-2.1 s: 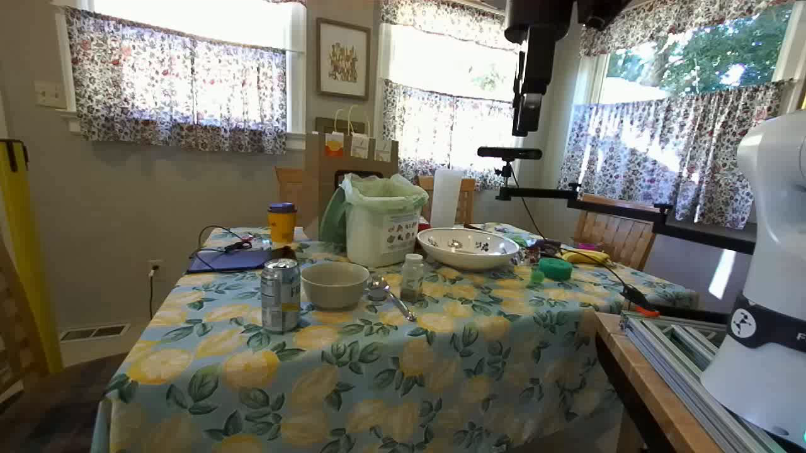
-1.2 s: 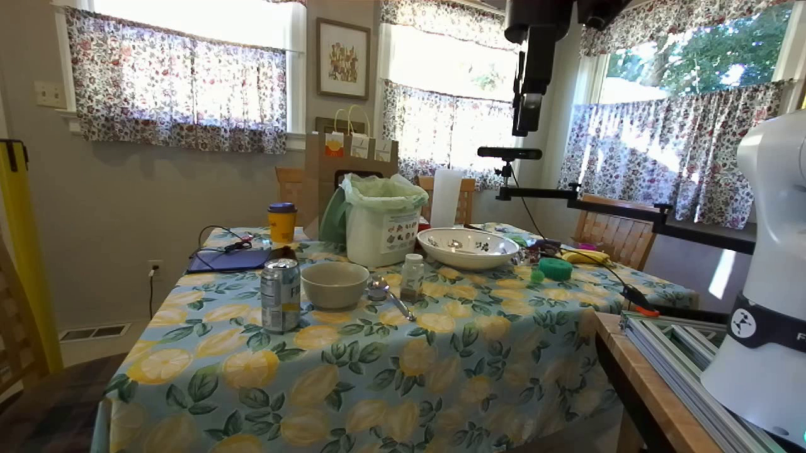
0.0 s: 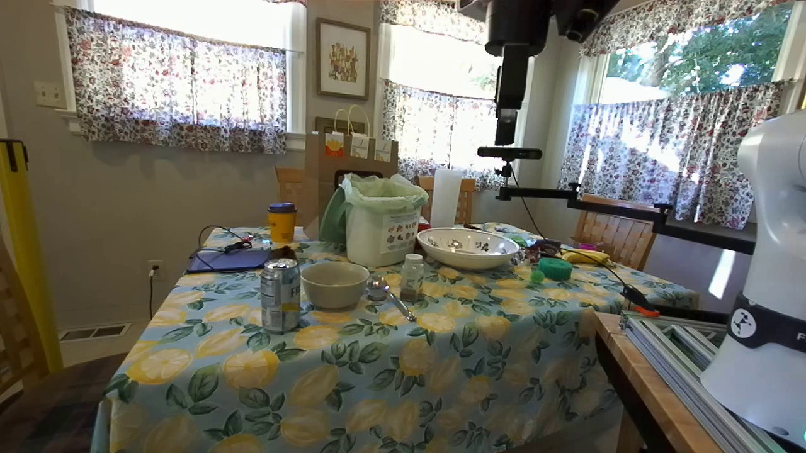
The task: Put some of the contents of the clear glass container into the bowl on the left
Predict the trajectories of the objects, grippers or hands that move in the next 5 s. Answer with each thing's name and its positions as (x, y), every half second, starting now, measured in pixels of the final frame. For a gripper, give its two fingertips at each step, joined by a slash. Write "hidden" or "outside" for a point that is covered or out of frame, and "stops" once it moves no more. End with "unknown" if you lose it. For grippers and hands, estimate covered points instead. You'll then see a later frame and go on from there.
gripper: (501, 145)/(505, 144) (455, 168)/(442, 172) (436, 179)/(417, 185) (435, 185)/(415, 193) (429, 188)/(409, 196) (416, 203)/(396, 213) (418, 221)/(400, 233) (421, 233)/(405, 246) (424, 230)/(409, 244) (428, 240)/(414, 255) (436, 257)/(422, 274)

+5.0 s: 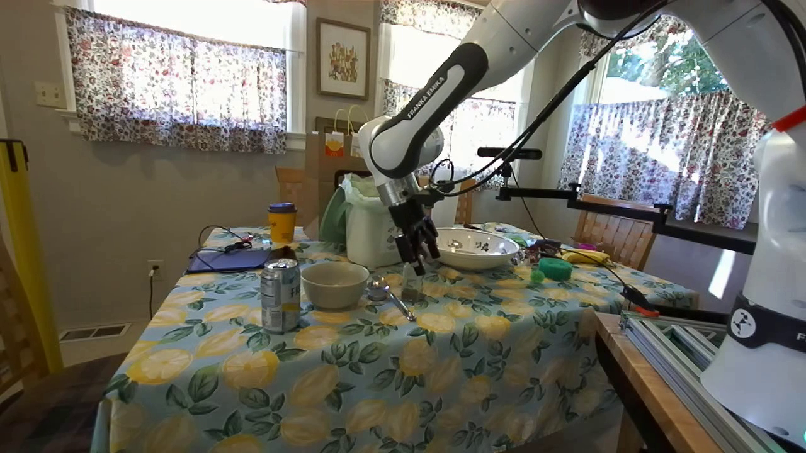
clear glass spice jar: (412, 278) (412, 278) (412, 278) (412, 278) (412, 278) (412, 278) (412, 278) (412, 278) (413, 278) (407, 272) (389, 244)
gripper: (436, 257)/(422, 274) (432, 255)/(418, 271) (427, 253)/(413, 269) (431, 255)/(418, 272) (428, 257)/(414, 274) (419, 263)/(406, 279) (421, 263)/(410, 279) (422, 265)/(412, 279) (420, 271)/(413, 280) (416, 268)/(410, 277) (398, 242)/(390, 249)

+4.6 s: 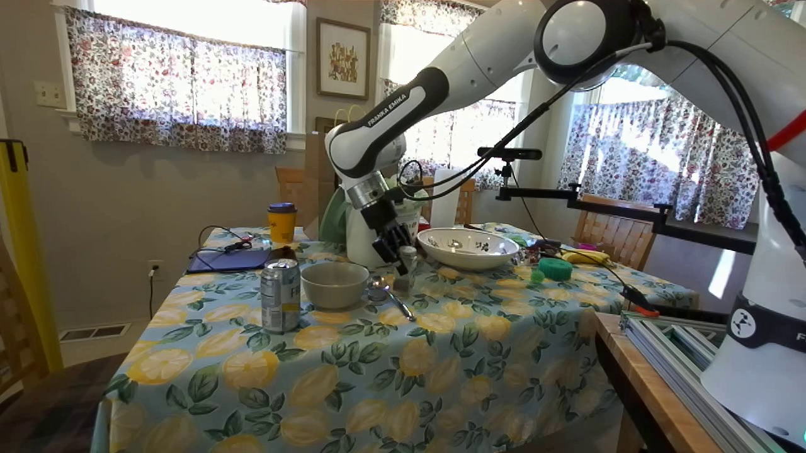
clear glass spice jar: (405, 271) (385, 238) (348, 213) (318, 206) (307, 207) (301, 210) (283, 205) (288, 205) (292, 205) (299, 203) (310, 201)
gripper: (413, 265)/(406, 273) (394, 235)/(386, 242) (358, 208)/(348, 212) (325, 208)/(312, 209) (313, 212)/(301, 213) (313, 214)/(301, 215) (293, 211)/(282, 207) (293, 204)/(285, 198) (299, 213)/(295, 208) (298, 212)/(297, 206) (312, 213)/(314, 207)

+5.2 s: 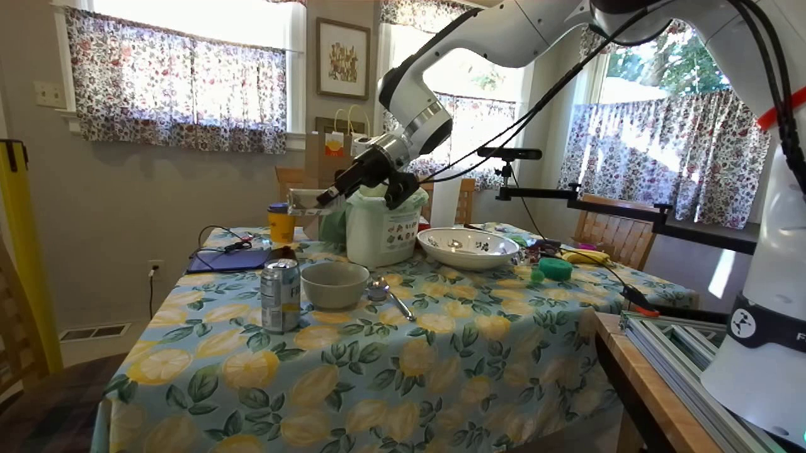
clear glass spice jar: (316, 201) (318, 202) (307, 186) (316, 185) (317, 189) (314, 195) (311, 201) (307, 194) stops
gripper: (317, 214)/(321, 207) (319, 216)/(324, 209) (310, 202)/(318, 192) (315, 196)/(326, 186) (317, 211)/(329, 202) (312, 218)/(324, 209) (308, 218)/(321, 209) (302, 207)/(315, 199) (303, 211)/(315, 202) (305, 212)/(319, 203) (308, 205)/(323, 196)

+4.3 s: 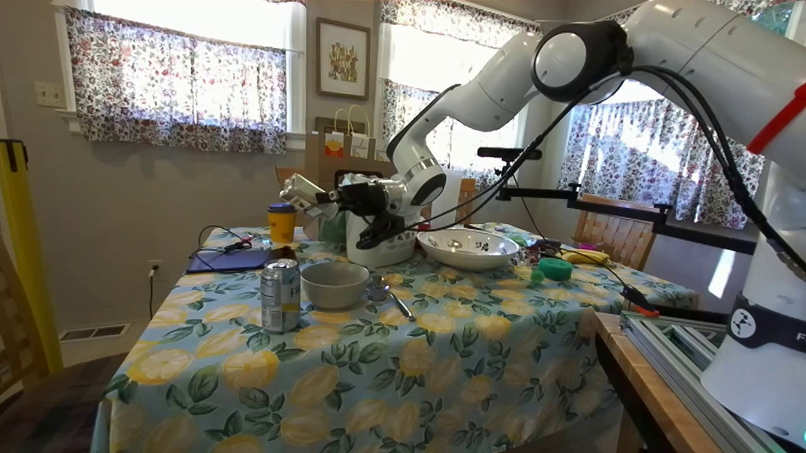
clear glass spice jar: (310, 198) (309, 192) (307, 186) (306, 180) (304, 180) (308, 186) (306, 186) (303, 181) (298, 175) (298, 173) (307, 179)
gripper: (304, 213)/(317, 204) (310, 210)/(324, 201) (296, 191)/(311, 182) (298, 194)/(313, 185) (301, 199)/(316, 190) (301, 200)/(316, 192) (291, 194)/(307, 185) (293, 195)/(309, 186) (300, 200)/(315, 191) (290, 191)/(307, 182) (291, 186)/(309, 178)

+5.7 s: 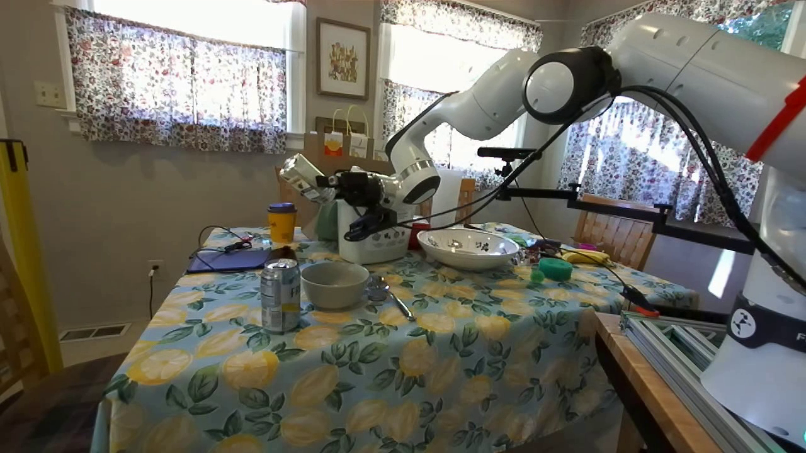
clear glass spice jar: (307, 180) (297, 200) (295, 198) (303, 189) (327, 195) (353, 206) (367, 206) (375, 208) (388, 209) (415, 220) (435, 239)
gripper: (301, 195)/(316, 187) (291, 215)/(304, 208) (290, 211)/(300, 206) (304, 197)/(312, 195) (332, 198)/(337, 199) (359, 208)/(360, 210) (380, 210)/(378, 211) (381, 210)/(378, 211) (395, 206)/(393, 210) (422, 212)/(423, 220) (439, 228)/(442, 237)

